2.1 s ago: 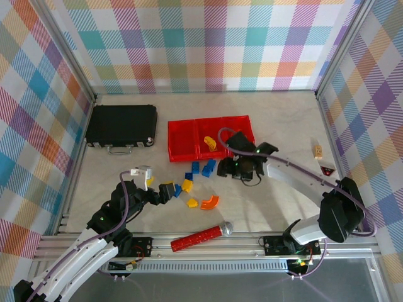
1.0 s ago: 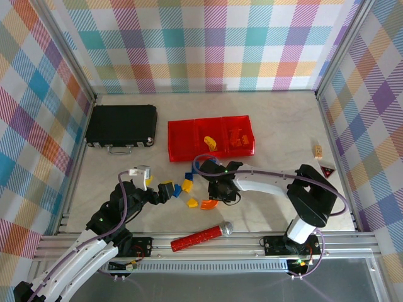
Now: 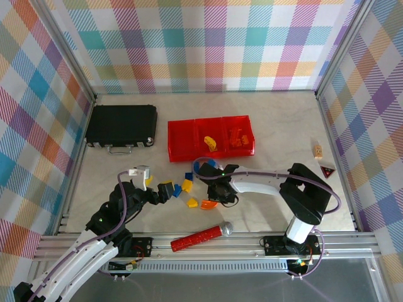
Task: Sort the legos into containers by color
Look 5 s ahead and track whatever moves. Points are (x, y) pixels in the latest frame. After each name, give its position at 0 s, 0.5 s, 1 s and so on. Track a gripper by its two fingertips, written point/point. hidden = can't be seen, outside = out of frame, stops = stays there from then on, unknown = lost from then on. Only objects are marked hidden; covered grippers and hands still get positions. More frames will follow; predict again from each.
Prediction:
orange curved lego: (210, 203) (212, 201) (223, 175) (231, 157) (234, 146) (238, 136) (239, 131) stops
robot's left gripper: (153, 177)/(172, 181) (153, 177)/(172, 181) (153, 177)/(172, 181) (153, 177)/(172, 181) (153, 178)/(172, 182) (152, 180)/(172, 182) (153, 182)/(174, 183) (175, 188)/(197, 195) (184, 195)/(200, 208) (190, 200)/(201, 211) (192, 202)/(199, 208)
robot's right gripper: (217, 198)/(220, 199) (220, 196)/(220, 196) (227, 179)/(227, 179) (242, 137)/(242, 137) (241, 122)/(241, 122) (239, 125)/(244, 123) (236, 123)/(249, 120) (242, 149)/(258, 150) (244, 154)/(260, 155) stops

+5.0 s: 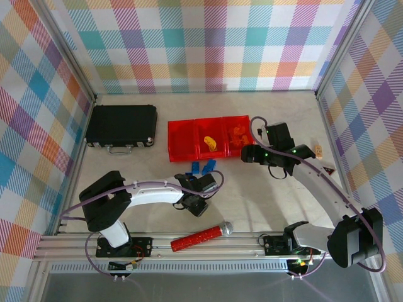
robot's left gripper: (192, 202)/(199, 208) (193, 198)/(199, 202) (204, 147)/(211, 149) (208, 136)/(215, 137) (209, 123)/(216, 123) (208, 125)/(220, 125) (200, 118)/(219, 120) (181, 148)/(203, 154) (179, 169)/(199, 177) (181, 178)/(197, 184) (182, 183)/(193, 187)
robot's right gripper: (244, 154)/(260, 155) (246, 156)/(263, 157) (253, 155)/(270, 157) (254, 161)/(270, 164) (255, 161)/(272, 164) (256, 162)/(272, 165) (256, 162)/(272, 166) (254, 163)/(270, 167) (254, 162)/(275, 167) stops

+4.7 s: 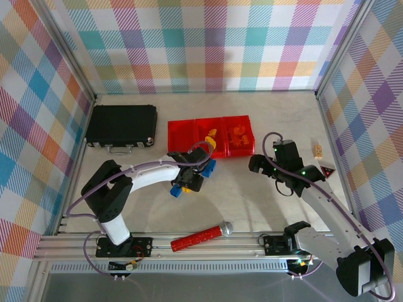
yellow square lego: (187, 186) (187, 186) hidden hidden hidden hidden hidden (206, 136) stops
robot's left gripper: (182, 180)/(195, 185) (184, 184)/(192, 186) (185, 184)/(192, 186) (194, 161)/(201, 163) (208, 127)/(215, 128) (205, 121)/(211, 122) (203, 122)/(214, 123) (191, 117)/(213, 121) (161, 161)/(184, 165) (164, 180)/(185, 187) (166, 187)/(184, 193)

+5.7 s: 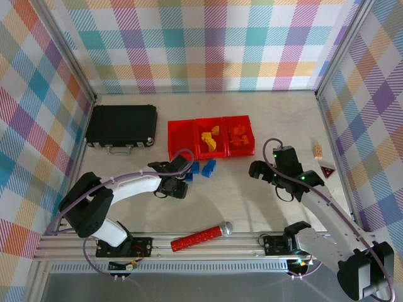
robot's left gripper: (172, 189)/(181, 192) (173, 183)/(179, 185) (178, 140)/(184, 140) (178, 136)/(184, 136) (178, 142)/(188, 142) (176, 138)/(193, 137) (186, 153)/(208, 156) (197, 168)/(214, 174) (202, 168)/(216, 174) (205, 169)/(215, 173) (206, 169)/(212, 172)

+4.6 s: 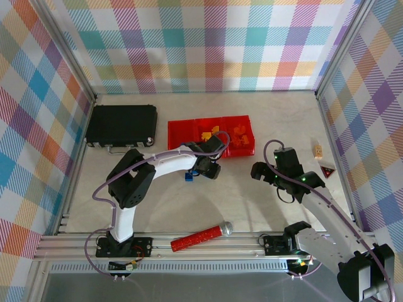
robot's left gripper: (205, 169)/(214, 173) (206, 170)/(211, 172) (200, 158)/(206, 160) (176, 133)/(182, 134) (180, 135)/(186, 135) (178, 133)/(188, 133) (176, 132)/(193, 132) (196, 156)/(214, 159) (202, 164)/(219, 168) (206, 161)/(222, 165) (209, 162)/(218, 164)

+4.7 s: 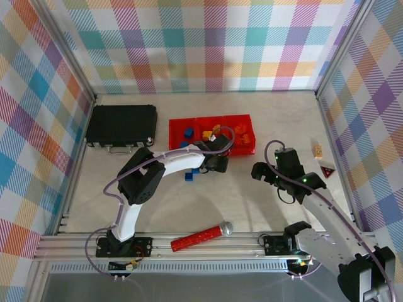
robot's left gripper: (207, 161)/(221, 165) (211, 163)/(218, 164) (212, 161)/(218, 163) (198, 140)/(205, 141) (176, 132)/(183, 131) (178, 133)/(185, 132) (175, 132)/(186, 131) (174, 141)/(190, 139) (186, 160)/(204, 161) (188, 160)/(204, 160) (189, 162)/(201, 163)

